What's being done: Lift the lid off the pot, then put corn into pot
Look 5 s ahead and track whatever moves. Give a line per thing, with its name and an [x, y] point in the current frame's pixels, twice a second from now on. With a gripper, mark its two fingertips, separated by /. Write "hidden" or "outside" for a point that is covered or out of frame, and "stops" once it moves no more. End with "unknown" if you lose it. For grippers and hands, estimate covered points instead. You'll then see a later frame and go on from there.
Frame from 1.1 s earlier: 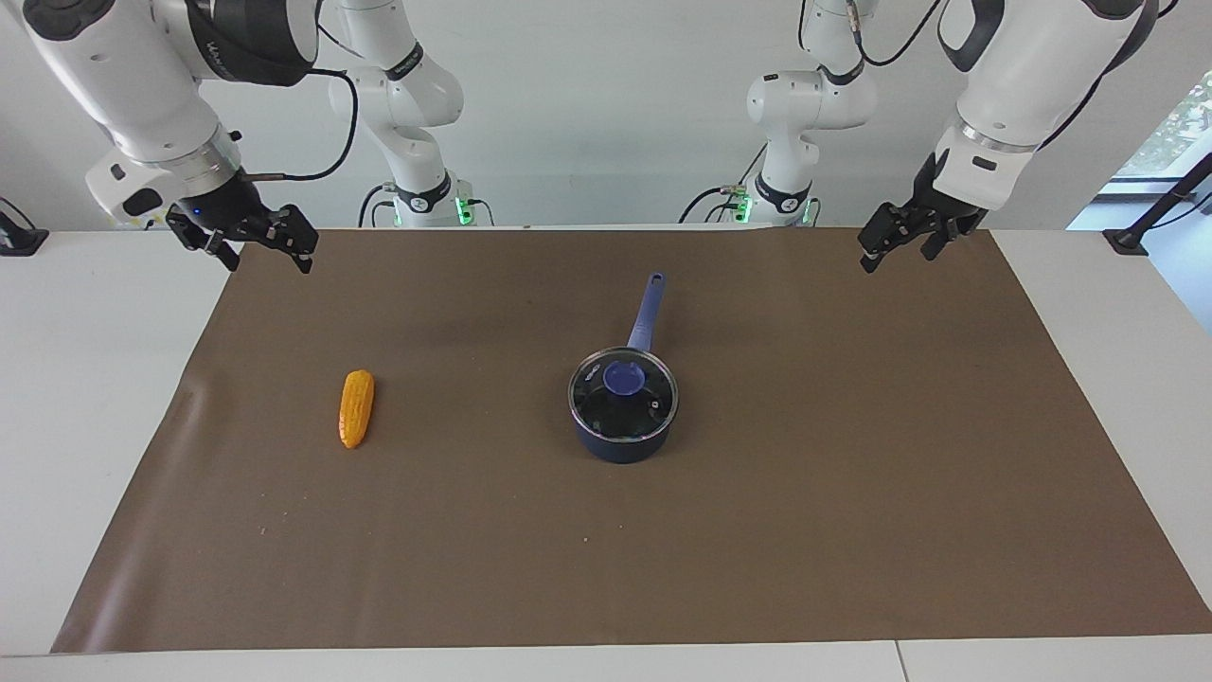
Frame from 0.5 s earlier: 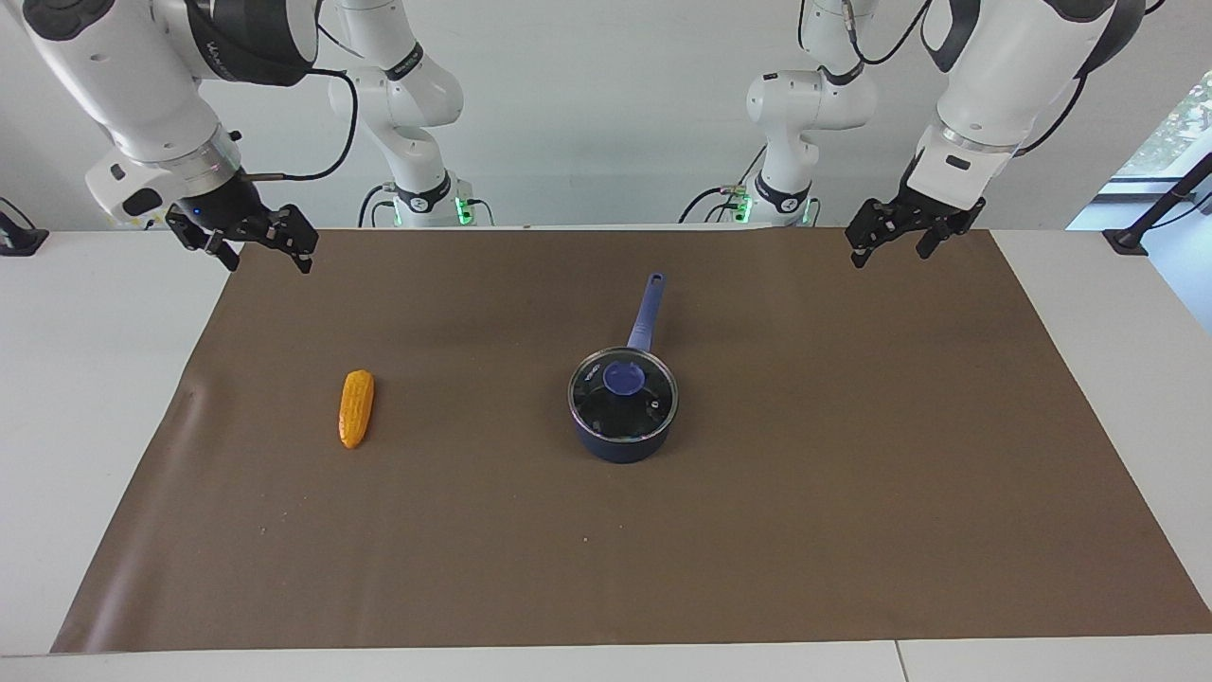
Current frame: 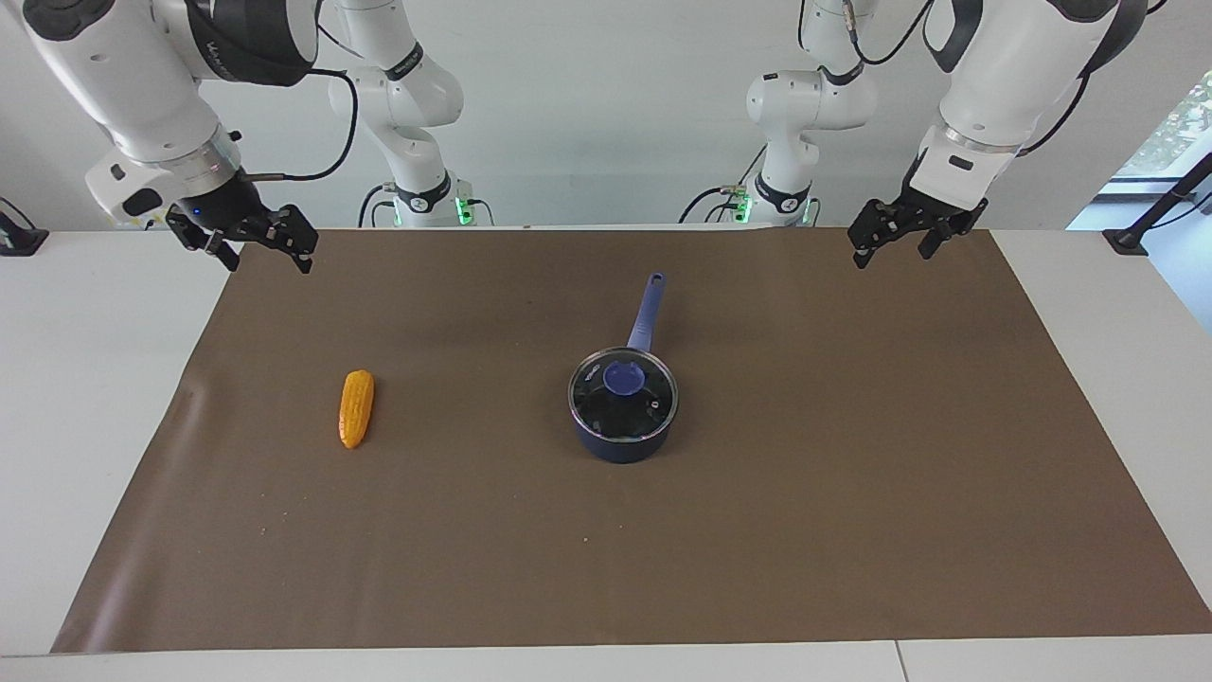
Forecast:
yellow corn cob: [356, 407] [356, 407] [356, 407] [356, 407] [356, 407] [356, 407] [345, 407] [353, 409] [360, 409] [360, 409] [421, 411]
glass lid with blue knob: [623, 392] [623, 392] [623, 392] [623, 392] [623, 392] [623, 392] [623, 392] [623, 392] [623, 387] [623, 381] [758, 354]
robot's left gripper: [861, 267]/[921, 258] [852, 265]/[916, 259] [750, 276]/[813, 278] [632, 330]/[691, 336] [589, 364]/[645, 372] [591, 377]/[648, 385] [592, 380]/[647, 388] [596, 383]/[647, 390] [600, 385]/[639, 391] [601, 362]/[642, 368] [754, 345]/[799, 349]
robot's right gripper: [236, 265]/[303, 268] [236, 265]/[303, 268] [224, 263]/[291, 267] [251, 309]/[313, 310] [324, 384]/[378, 383] [335, 397]/[386, 396] [336, 393]/[359, 392] [346, 393]/[371, 391] [351, 394]/[375, 392] [349, 394]/[374, 392] [419, 393]/[444, 393]

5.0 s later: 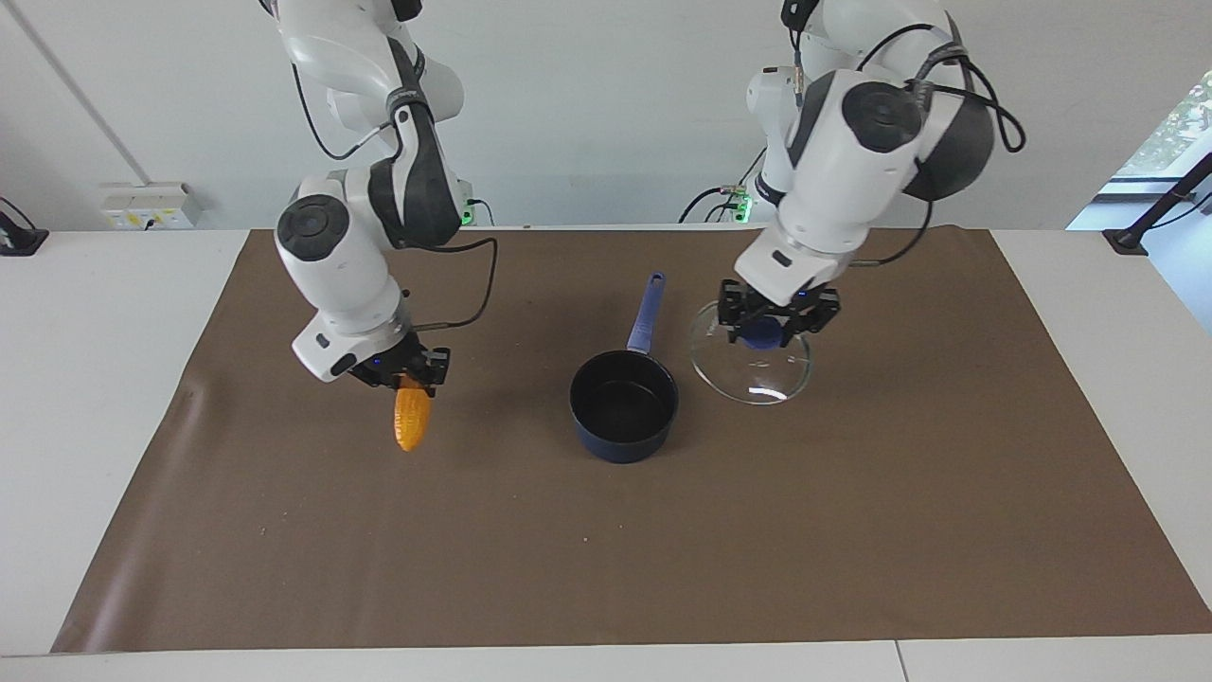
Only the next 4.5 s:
yellow corn cob: [411, 411] [557, 404] [591, 407] [618, 411] stops
glass lid with blue knob: [750, 352] [875, 372] [886, 372] stops
robot's left gripper: [739, 342]/[784, 347] [881, 372]/[921, 375] [884, 374]/[920, 376] [880, 371]/[914, 371] [877, 370]/[925, 371] [891, 355]/[950, 357] [891, 271]/[954, 273] stops
robot's right gripper: [408, 393]/[433, 393] [587, 385]/[611, 386] [605, 380]/[632, 381] [503, 374]/[562, 381] [337, 310]/[401, 315] [260, 283]/[325, 291] [227, 254]/[296, 260] [231, 285]/[300, 286] [243, 293]/[312, 292] [228, 288]/[297, 290]

